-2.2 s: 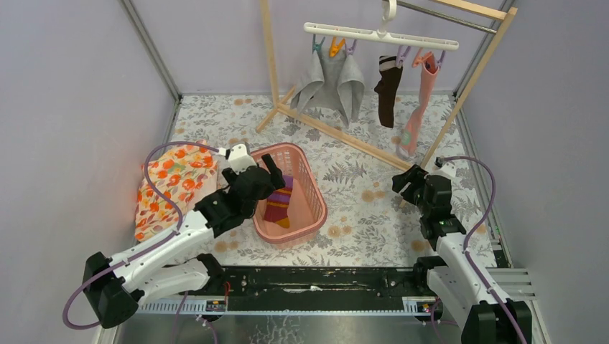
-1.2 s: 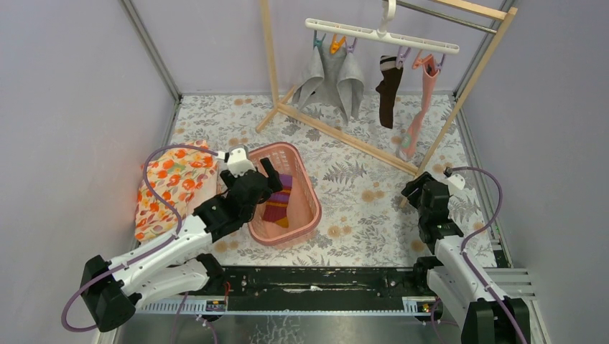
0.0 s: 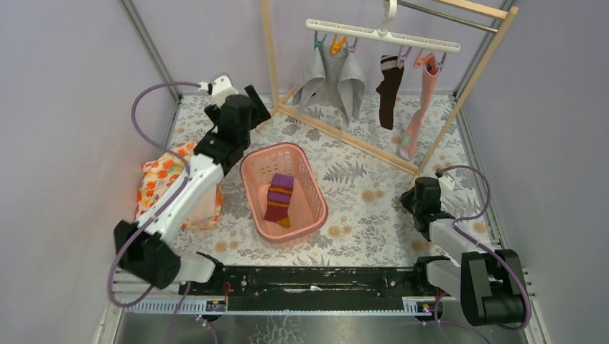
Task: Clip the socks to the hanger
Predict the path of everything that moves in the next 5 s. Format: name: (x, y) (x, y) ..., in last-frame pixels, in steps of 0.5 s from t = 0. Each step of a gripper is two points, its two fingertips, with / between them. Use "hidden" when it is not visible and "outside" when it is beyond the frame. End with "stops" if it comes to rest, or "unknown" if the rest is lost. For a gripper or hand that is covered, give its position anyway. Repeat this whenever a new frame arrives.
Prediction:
wooden clothes rack: (371, 71) (371, 71) (371, 71) (371, 71) (371, 68) (366, 52) (351, 46) stops
white clip hanger: (383, 36) (379, 36) (380, 36) (379, 36) (382, 33) (388, 18) (379, 9) (380, 10) (385, 9) stops
grey socks: (330, 83) (327, 83) (328, 84) (328, 84) (330, 82) (339, 72) (338, 66) (339, 73) (346, 71) stops
dark brown sock: (389, 90) (386, 90) (386, 90) (386, 90) (387, 90) (389, 74) (382, 52) (382, 61) (393, 56) (385, 57) (385, 59)
pink sock: (422, 106) (418, 106) (418, 106) (418, 106) (420, 104) (427, 81) (417, 60) (409, 60) (418, 56) (415, 59) (415, 60)
robot's left gripper: (233, 117)/(259, 104) (243, 87)/(268, 85) (250, 100)/(271, 98) (252, 97)/(273, 97) (255, 121)/(268, 121) (266, 130)/(267, 130) (255, 140)/(269, 137) (255, 144)/(271, 140) (264, 148)/(280, 145) (265, 149)/(280, 146) (268, 154)/(278, 151)
robot's right gripper: (405, 194)/(407, 196) (402, 192)/(406, 195) (403, 190)/(408, 194) (405, 186)/(411, 189) (406, 189)/(411, 192) (405, 190)/(411, 195) (404, 187)/(410, 192) (417, 143)/(429, 155) (417, 137)/(431, 141) (423, 147)/(434, 149) (423, 157)/(423, 157)

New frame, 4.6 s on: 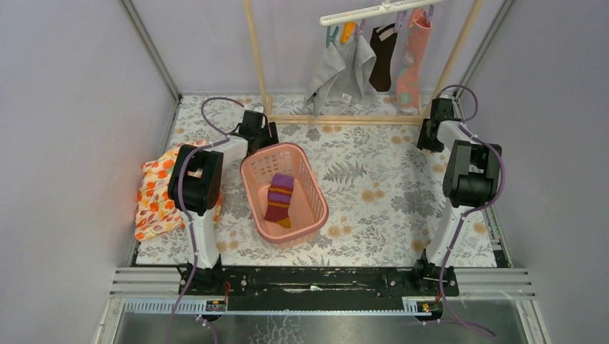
pink laundry basket: (284, 193) (290, 200) (296, 207) stops
purple and maroon striped sock: (279, 201) (284, 207) (288, 214) stops
white clip hanger: (383, 9) (386, 10) (388, 11) (388, 11) (387, 11) (387, 10) (387, 11) (392, 7) (398, 5) stops
grey socks: (343, 72) (346, 75) (349, 78) (348, 76) (346, 75) (345, 74) (346, 74) (350, 70) (354, 60) (350, 54) (348, 54)
dark brown sock: (383, 58) (385, 59) (388, 60) (389, 59) (390, 58) (391, 58) (390, 58) (392, 59) (403, 53) (402, 61) (402, 56)
pink sock: (414, 60) (415, 59) (416, 59) (416, 59) (417, 58) (417, 60) (416, 61) (418, 61) (434, 61) (433, 68) (433, 68)
robot's left gripper: (265, 150)/(280, 147) (268, 155)/(277, 153) (265, 167)/(269, 165) (257, 172)/(262, 170) (256, 174)/(264, 171) (248, 171)/(266, 164) (250, 154)/(272, 146) (249, 155)/(271, 148) (246, 149)/(268, 142) (256, 120)/(274, 117) (259, 133)/(270, 132)
robot's right gripper: (423, 149)/(432, 151) (421, 160)/(421, 160) (408, 166)/(408, 166) (388, 173)/(388, 173) (387, 165)/(395, 166) (423, 139)/(435, 143) (426, 142)/(441, 146) (429, 143)/(433, 145) (427, 144)/(427, 144) stops

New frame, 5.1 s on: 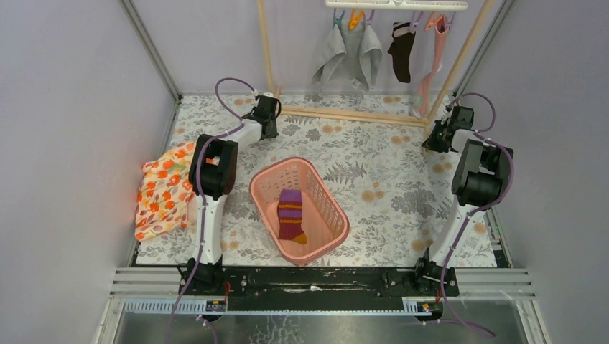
wooden clothes rack: (364, 41) (351, 47) (332, 57) (321, 64) (308, 74) stops
white clip hanger: (397, 4) (385, 13) (360, 24) (356, 32) (345, 38) (337, 40) stops
grey socks: (348, 55) (347, 75) (320, 85) (317, 92) (310, 97) (298, 96) (302, 102) (300, 100) (301, 98) (296, 95) (294, 92)
dark brown sock: (402, 52) (392, 64) (364, 68) (367, 78) (363, 86) (347, 87) (353, 87) (347, 87) (349, 86) (352, 86) (354, 82)
pink sock: (433, 67) (420, 64) (392, 71) (398, 84) (394, 89) (382, 91) (383, 91) (379, 89) (380, 90) (382, 91) (385, 93)
robot's left gripper: (265, 133)/(268, 133) (261, 146)/(263, 146) (245, 159)/(247, 158) (237, 172)/(239, 171) (224, 175)/(242, 170) (220, 168)/(242, 159) (219, 144)/(238, 133) (279, 136)/(299, 145) (339, 107)/(354, 127) (362, 79)/(381, 94) (361, 54)/(382, 68)
robot's right gripper: (425, 146)/(426, 146) (419, 149)/(419, 149) (404, 159)/(404, 160) (399, 166)/(399, 166) (389, 169)/(396, 172) (382, 169)/(390, 173) (389, 153)/(401, 159) (393, 144)/(406, 150) (392, 136)/(402, 141) (393, 129)/(403, 133) (391, 129)/(401, 133)

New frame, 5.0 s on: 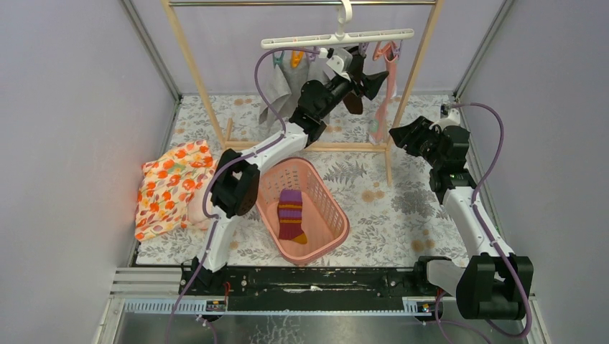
dark brown sock: (354, 82) (358, 71) (357, 81) (356, 83) (363, 90) (365, 90) (362, 94) (349, 96) stops
pink sock: (385, 93) (383, 91) (384, 94) (384, 96) (384, 105) (387, 105) (387, 111) (383, 114) stops
robot's left gripper: (360, 53)/(382, 66) (360, 44)/(380, 54) (363, 44)/(374, 50) (367, 53)/(370, 54) (371, 61)/(373, 63) (375, 61)/(377, 63) (375, 63)/(377, 65) (369, 73)/(372, 74) stops
robot's right gripper: (391, 129)/(401, 133) (391, 130)/(400, 133) (389, 132)/(398, 136) (389, 132)/(398, 136) (390, 130)/(400, 133) (393, 108)/(401, 109) (380, 83)/(385, 85) (376, 63)/(383, 65) (379, 59)/(389, 61) (369, 58)/(380, 61) (376, 57)/(377, 57)

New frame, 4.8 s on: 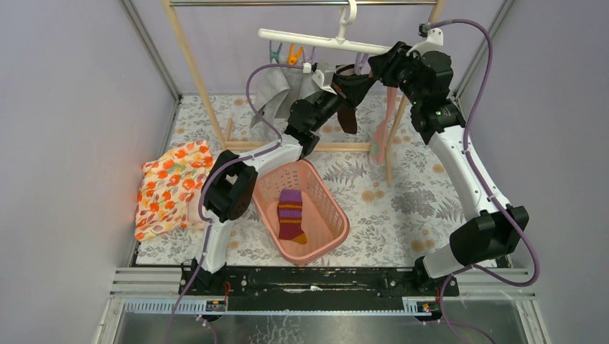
pink laundry basket: (299, 210) (299, 210) (299, 210) (299, 210) (298, 210) (295, 206) (288, 188) (289, 180) stops
purple and maroon striped sock: (290, 216) (290, 216) (290, 216) (290, 216) (288, 217) (285, 214) (282, 200) (281, 196) stops
robot's left gripper: (370, 73)/(372, 75) (368, 76)/(375, 81) (352, 90)/(361, 97) (310, 115)/(332, 120) (278, 163)/(304, 164) (258, 169)/(285, 169) (238, 176)/(253, 174) (219, 177)/(248, 169) (261, 159)/(290, 158) (263, 167)/(289, 162) (278, 190)/(303, 188)
robot's right gripper: (371, 58)/(380, 60) (376, 57)/(378, 57) (375, 59)/(377, 60) (375, 64)/(377, 64) (372, 65)/(375, 66) stops

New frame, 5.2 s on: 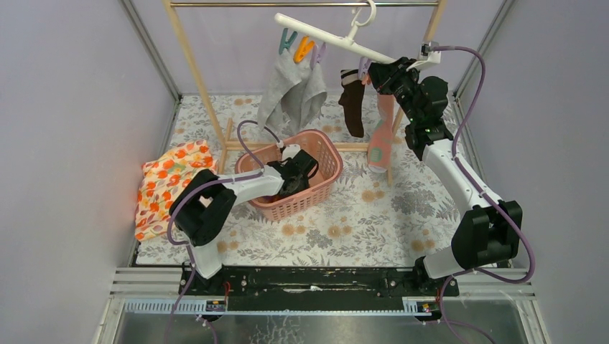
pink laundry basket: (290, 176) (290, 176) (290, 176) (290, 176) (290, 176) (287, 176) (270, 170) stops
purple and maroon striped sock: (283, 193) (288, 189) (296, 169) (317, 171) (334, 178) (341, 181) (318, 194) (334, 192) (343, 190) (345, 195) (348, 207)
robot's left gripper: (287, 192)/(302, 191) (294, 185)/(294, 185) (297, 156)/(297, 156) (320, 161)/(320, 161) (341, 167)/(341, 167) (346, 171)/(346, 171) (324, 185)/(324, 185) (318, 179)/(318, 179) (352, 184)/(352, 184) (337, 161)/(337, 161) (331, 179)/(354, 187)

